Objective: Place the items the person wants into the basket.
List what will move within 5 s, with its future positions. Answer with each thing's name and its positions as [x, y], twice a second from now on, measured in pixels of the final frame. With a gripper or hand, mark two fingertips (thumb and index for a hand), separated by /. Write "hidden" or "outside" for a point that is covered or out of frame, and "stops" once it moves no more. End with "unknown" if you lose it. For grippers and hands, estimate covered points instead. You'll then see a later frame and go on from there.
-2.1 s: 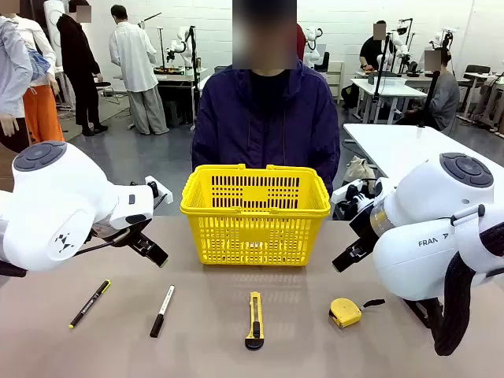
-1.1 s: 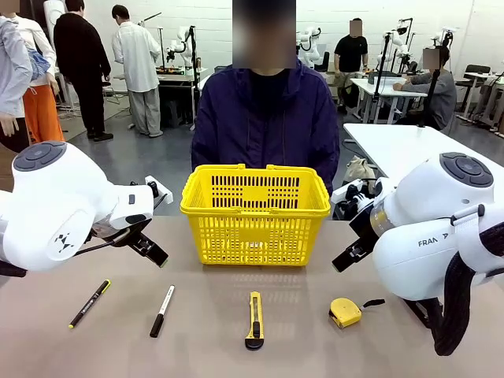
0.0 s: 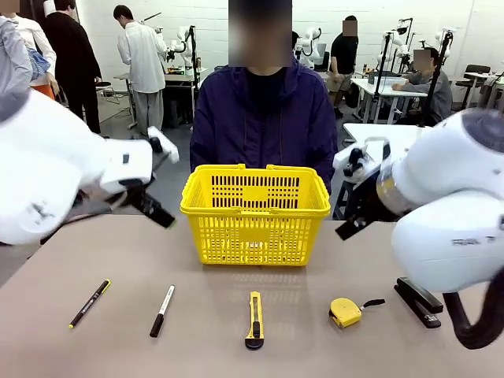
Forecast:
hand on the right: outside outside outside outside outside outside outside outside outside [343, 159]/[343, 167] [336, 248]/[343, 271]
robot's left gripper: [172, 223]/[148, 201] [131, 179]/[104, 147] [113, 189]/[89, 155] [109, 186]/[86, 156] [33, 163]/[33, 163] outside outside stops
robot's right gripper: [368, 212]/[340, 233] [428, 170]/[388, 201] [444, 173]/[403, 207] [451, 166]/[410, 197] outside outside outside outside stops

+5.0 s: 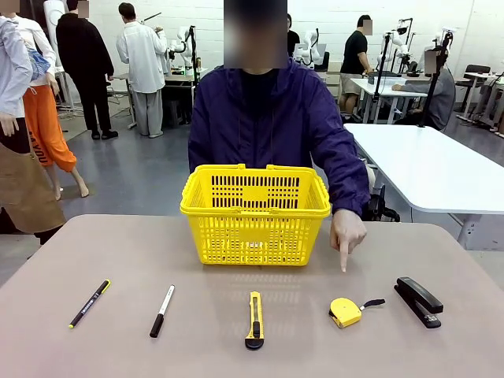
robot's right gripper: outside outside outside [437, 218]/[406, 230] [392, 257]/[359, 266] [387, 259]/[354, 268] [388, 260]/[355, 269] [377, 293]/[343, 304] [357, 305]/[325, 320] [358, 300]/[327, 316] [357, 306]/[326, 321]

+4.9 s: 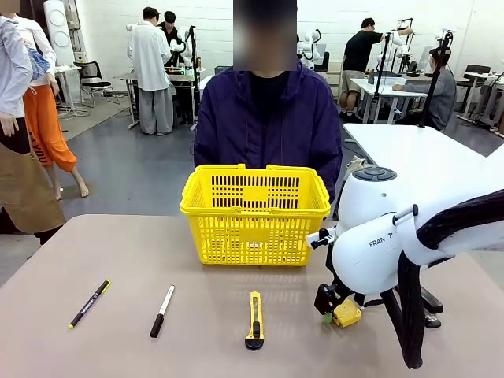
yellow tape measure: [345, 313] [345, 313] [345, 312] [346, 291] [328, 209] [299, 184] [288, 179] [287, 182] [283, 186] [276, 196] [275, 203]
robot's right gripper: [358, 305]/[327, 319] [340, 313]/[336, 315] [342, 309]/[333, 313] [349, 286]/[328, 298] [329, 197]/[302, 210] [293, 161]/[271, 171] [290, 177]/[271, 183] [289, 180]/[270, 185] [287, 183]/[268, 188] [277, 193]/[259, 198] [277, 202]/[259, 207]

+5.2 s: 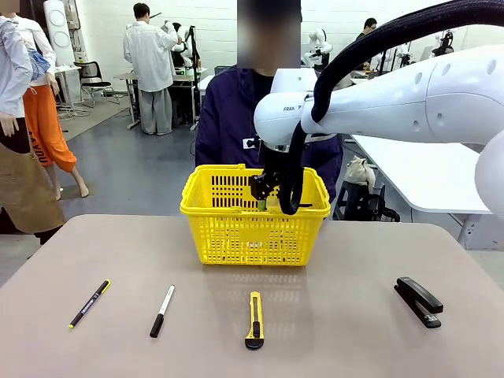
yellow tape measure: [276, 205] [272, 245] stops
robot's right gripper: [278, 205]/[261, 210] [282, 200]/[258, 207] [283, 199]/[258, 206] [300, 172]/[271, 183] [394, 208]/[356, 220] [413, 223]/[375, 232] [412, 222]/[374, 232] [413, 222]/[374, 232] [421, 208]/[383, 220] outside outside

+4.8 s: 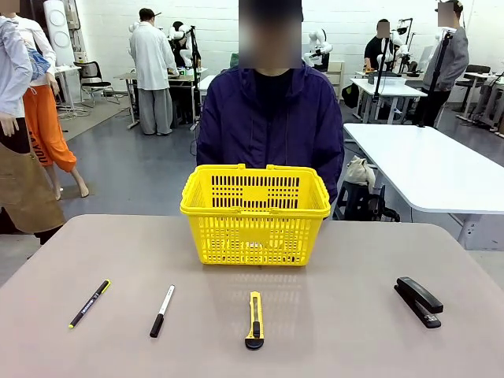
hand on the left: outside outside outside outside [236, 180]/[244, 200] [237, 199]/[245, 219] [238, 214]/[246, 235] [241, 215]/[248, 236] [243, 217]/[251, 238] [245, 218]/[252, 240] [246, 220]/[253, 242]
robot's left gripper: outside outside outside outside outside outside outside outside outside outside [80, 197]/[93, 180]

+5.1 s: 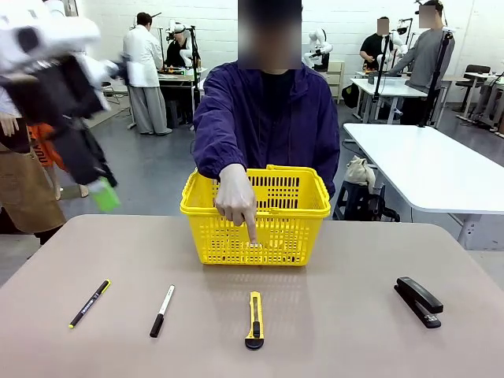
hand on the left: [247, 220]/[254, 243] [247, 220]/[254, 243] [246, 220]/[253, 243] [246, 220]/[253, 243] [247, 220]/[254, 243] [247, 220]/[254, 243] outside [186, 129]/[191, 132] outside outside outside
robot's left gripper: [106, 207]/[110, 189] [177, 249]/[147, 226] [187, 264]/[154, 241] [186, 263]/[154, 239] [193, 266]/[159, 243] [261, 309]/[216, 289] [271, 318]/[227, 303] [276, 330]/[232, 322] [276, 325]/[234, 319] [277, 321]/[236, 316] [277, 322]/[238, 316]

